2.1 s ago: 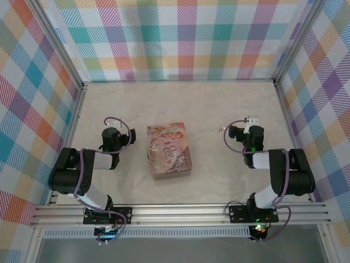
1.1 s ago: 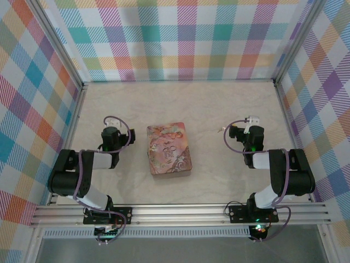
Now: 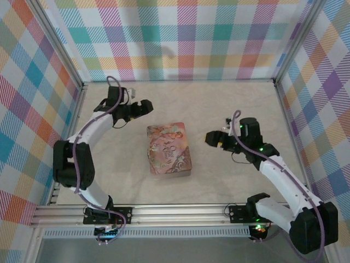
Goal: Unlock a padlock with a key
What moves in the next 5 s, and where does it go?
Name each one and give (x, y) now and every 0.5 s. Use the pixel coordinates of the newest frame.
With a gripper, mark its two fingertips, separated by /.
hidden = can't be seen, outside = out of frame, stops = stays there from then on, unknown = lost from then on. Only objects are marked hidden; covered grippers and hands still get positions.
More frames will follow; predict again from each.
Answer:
pink illustrated tin box: (170, 150) (170, 150) (166, 148) (162, 147) (160, 146) (162, 147) (173, 139) (179, 133) stops
small blue padlock: (148, 156) (148, 156) (148, 159) (149, 161) (151, 163) (156, 166) (172, 158) (179, 152) stops
robot's left gripper: (136, 112)/(151, 107) (155, 114)/(169, 113) (156, 123)/(169, 122) (144, 125)/(158, 124) (135, 133)/(150, 130) (136, 136)/(147, 132) (148, 135)/(159, 131) (153, 130)/(164, 125) (153, 128)/(165, 124) (148, 126)/(163, 120) (147, 136)/(162, 131)
robot's right gripper: (206, 136)/(217, 138) (184, 177)/(194, 176) (177, 173)/(188, 172) (178, 152)/(189, 154) (178, 141)/(190, 144) (181, 145)/(190, 148) (190, 126)/(199, 129) (193, 119)/(203, 122) (193, 119)/(203, 122) (204, 114)/(217, 118) (224, 118)/(231, 122)

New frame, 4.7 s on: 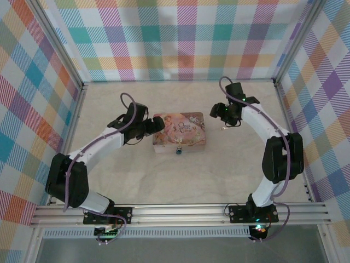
small silver key: (223, 129) (223, 129) (223, 129) (222, 130) (221, 131) (220, 129) (217, 121) (210, 114) (206, 112) (205, 112) (203, 111)
robot's left gripper: (145, 129)/(160, 123) (150, 138)/(165, 134) (152, 139)/(167, 135) (151, 141)/(166, 137) (150, 143)/(165, 139) (149, 143)/(164, 139) (157, 130)/(171, 127) (179, 119)/(187, 118) (196, 114)/(201, 113) (199, 111)/(203, 112) (200, 112)/(204, 112)
robot's right gripper: (215, 114)/(227, 118) (224, 121)/(231, 125) (222, 127)/(228, 131) (222, 126)/(227, 130) (224, 127)/(224, 127) (223, 129)/(223, 129) (222, 116)/(222, 116) (214, 108)/(214, 109) (210, 108)/(210, 108) (208, 108)/(208, 108) (206, 107)/(206, 108)

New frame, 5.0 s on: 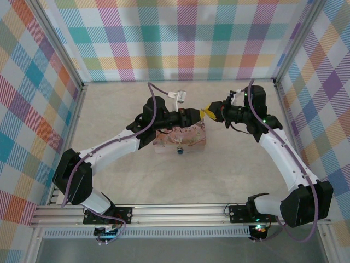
small silver key: (203, 111) (202, 111) (200, 117) (198, 124) (197, 125) (197, 125) (196, 126) (196, 127) (195, 128) (196, 125) (197, 117)
robot's left gripper: (200, 112)/(204, 112) (201, 112)/(202, 112) (199, 117)/(199, 117) (197, 124)/(197, 124) (191, 128)/(191, 128) (192, 127)/(193, 127) (193, 128)/(193, 128) (194, 129)/(194, 129) (193, 129)/(195, 129) (177, 119)/(184, 119) (175, 113)/(182, 110)
robot's right gripper: (206, 107)/(206, 108) (206, 107)/(206, 107) (210, 105)/(212, 112) (213, 115)/(218, 121) (209, 117)/(218, 122) (205, 121)/(206, 122) (198, 124)/(199, 124) (196, 126)/(196, 125) (196, 126)/(196, 126) (199, 123)/(199, 123) (202, 112)/(202, 112)

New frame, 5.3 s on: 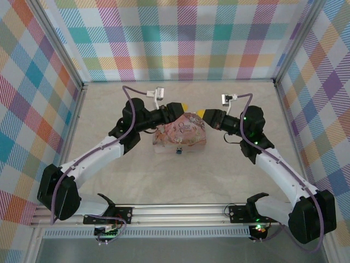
small silver key: (195, 113) (195, 111) (194, 110) (194, 111) (195, 112) (195, 113) (195, 117) (196, 121) (196, 122) stops
robot's left gripper: (181, 106)/(186, 105) (188, 106)/(191, 105) (191, 105)/(192, 104) (192, 106)/(193, 105) (192, 105)/(192, 105) (192, 108)/(192, 108) (193, 119)/(193, 119) (195, 118)/(195, 118) stops
robot's right gripper: (200, 110)/(200, 110) (199, 107)/(199, 107) (198, 107)/(198, 107) (200, 108)/(200, 108) (201, 107)/(201, 108) (205, 116)/(207, 118) (205, 118)/(208, 119) (200, 121)/(201, 121) stops

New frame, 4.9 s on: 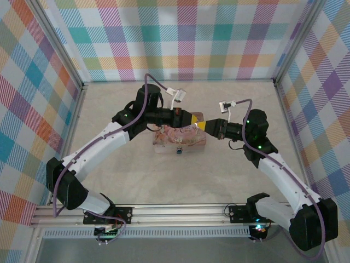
pink illustrated tin box: (179, 133) (179, 133) (179, 133) (179, 133) (181, 132) (186, 129) (186, 129) (186, 129) (189, 126) (192, 125) (193, 124)
small blue padlock: (179, 151) (179, 151) (179, 151) (179, 151) (180, 150) (183, 148) (184, 148) (184, 147) (188, 146) (193, 145) (193, 142)
small silver key: (196, 124) (196, 124) (199, 126) (202, 128) (205, 130) (207, 128) (209, 114) (211, 114) (210, 117) stops
robot's left gripper: (196, 118)/(196, 118) (193, 117)/(197, 118) (175, 120)/(186, 121) (147, 129)/(165, 126) (153, 127)/(169, 123) (154, 124)/(171, 120) (162, 142)/(178, 143) (176, 144)/(192, 150) (184, 144)/(198, 150) (191, 141)/(201, 146) (193, 141)/(203, 144)
robot's right gripper: (199, 122)/(199, 122) (199, 122)/(199, 122) (201, 124)/(201, 124) (207, 125)/(207, 125) (208, 126)/(208, 126) (210, 127)/(210, 127) (213, 109)/(213, 109) (217, 108)/(217, 108) (216, 111)/(216, 111) stops

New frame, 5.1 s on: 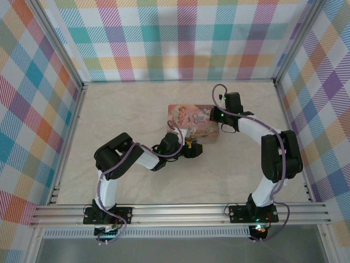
small blue padlock: (193, 141) (193, 140) (194, 139) (194, 138) (194, 137) (190, 136) (189, 136) (188, 135) (187, 134) stops
small silver key: (208, 118) (209, 119) (211, 119) (217, 120) (216, 129) (214, 129) stops
robot's left gripper: (193, 141)/(203, 144) (195, 139)/(202, 141) (196, 139)/(203, 140) (196, 139)/(203, 140) (197, 138)/(205, 139) (193, 138)/(200, 138) (192, 138)/(196, 138) (190, 137)/(194, 137) (188, 135)/(191, 135) (188, 134)/(189, 134) (188, 136)/(189, 136)
robot's right gripper: (214, 112)/(214, 112) (214, 113)/(214, 113) (214, 112)/(214, 113) (227, 113)/(227, 113) (221, 122)/(222, 122) (219, 122)/(220, 122) (219, 123)/(219, 123) (218, 126)/(218, 126) (217, 127)/(218, 127) (217, 127)/(217, 127) (216, 122)/(216, 122)

